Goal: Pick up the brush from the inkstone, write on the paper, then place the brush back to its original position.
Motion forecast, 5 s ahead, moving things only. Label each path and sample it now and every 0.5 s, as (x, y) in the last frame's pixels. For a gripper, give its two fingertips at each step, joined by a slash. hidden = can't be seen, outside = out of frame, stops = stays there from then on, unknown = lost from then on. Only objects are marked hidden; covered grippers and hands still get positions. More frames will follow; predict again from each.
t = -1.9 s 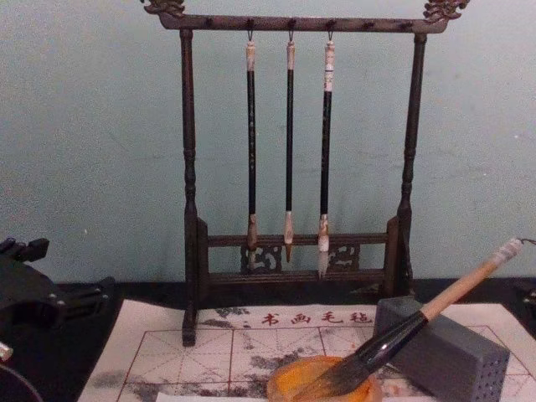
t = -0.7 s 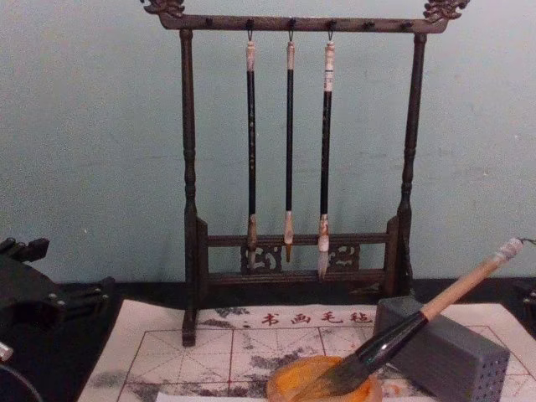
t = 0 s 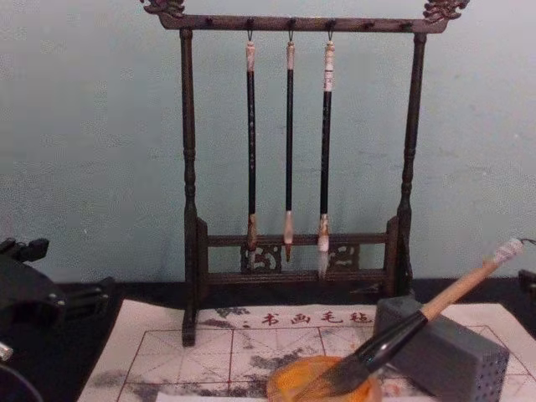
right gripper: (523, 278)/(534, 342) (517, 273)/(534, 338) (506, 267)/(534, 333) (499, 266)/(534, 332) (501, 262)/(534, 328) (502, 257)/(534, 323) (491, 253)/(534, 320) (476, 247)/(526, 314) (463, 245)/(512, 311) (458, 243)/(507, 309) (458, 242)/(507, 309)

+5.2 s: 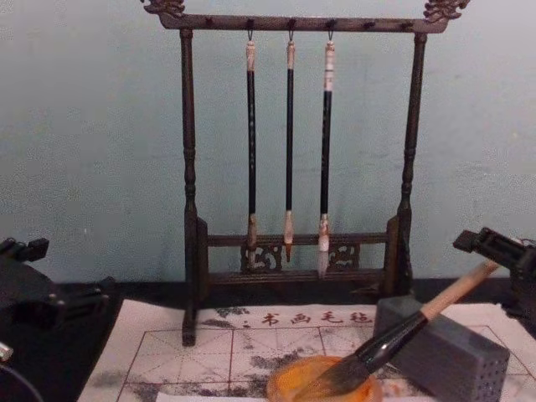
large wooden-handled calligraphy brush: (400, 328) (400, 328) (400, 328) (401, 327) (403, 322) (416, 305) (444, 290) (466, 301) (474, 313) (482, 325) (487, 336)
right gripper: (458, 242)/(507, 309) (461, 250)/(500, 297) (467, 259)/(492, 284) (471, 260)/(489, 278) (474, 256)/(492, 274) (487, 239)/(504, 258) (513, 217)/(528, 237) outside outside outside outside

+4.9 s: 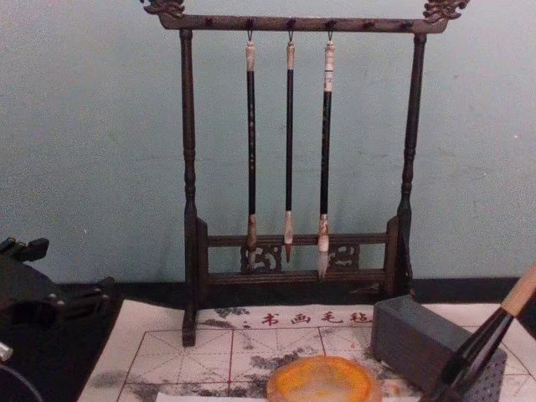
large wooden-handled calligraphy brush: (488, 335) (484, 340) (481, 344) (475, 352) (477, 350) (481, 345) (485, 338) (488, 332) (488, 321) (478, 291) (448, 270)
right gripper: outside outside (530, 235)/(534, 253) (518, 246)/(534, 264) (519, 245)/(534, 262) (523, 240)/(534, 258) (528, 235)/(534, 253) (532, 228)/(534, 246) (534, 223)/(534, 240) outside (515, 174)/(530, 193)

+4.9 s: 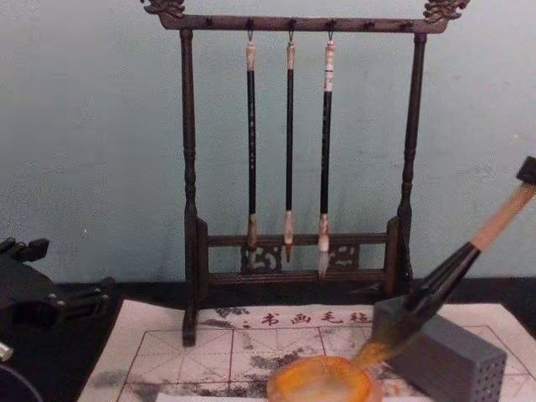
large wooden-handled calligraphy brush: (454, 267) (423, 279) (402, 291) (397, 303) (392, 315) (394, 317) (395, 322) (395, 322) stops
right gripper: (521, 170)/(534, 189) (490, 189)/(507, 208) (468, 207)/(486, 225) (459, 222)/(477, 240) (451, 235)/(470, 253) (454, 244)/(472, 261) (457, 250)/(476, 267) (458, 251)/(477, 268) (458, 251)/(477, 268) (452, 247)/(481, 277) (446, 238)/(488, 290)

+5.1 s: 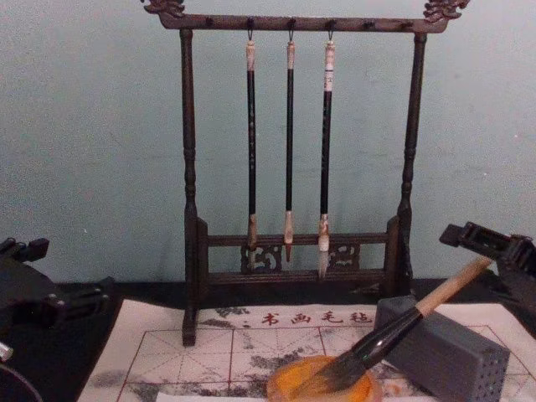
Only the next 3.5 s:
right gripper: (445, 236)/(490, 293) (444, 234)/(491, 293) (456, 236)/(503, 295) (483, 249)/(530, 309) (508, 303)/(534, 355) (508, 308)/(534, 358) stops

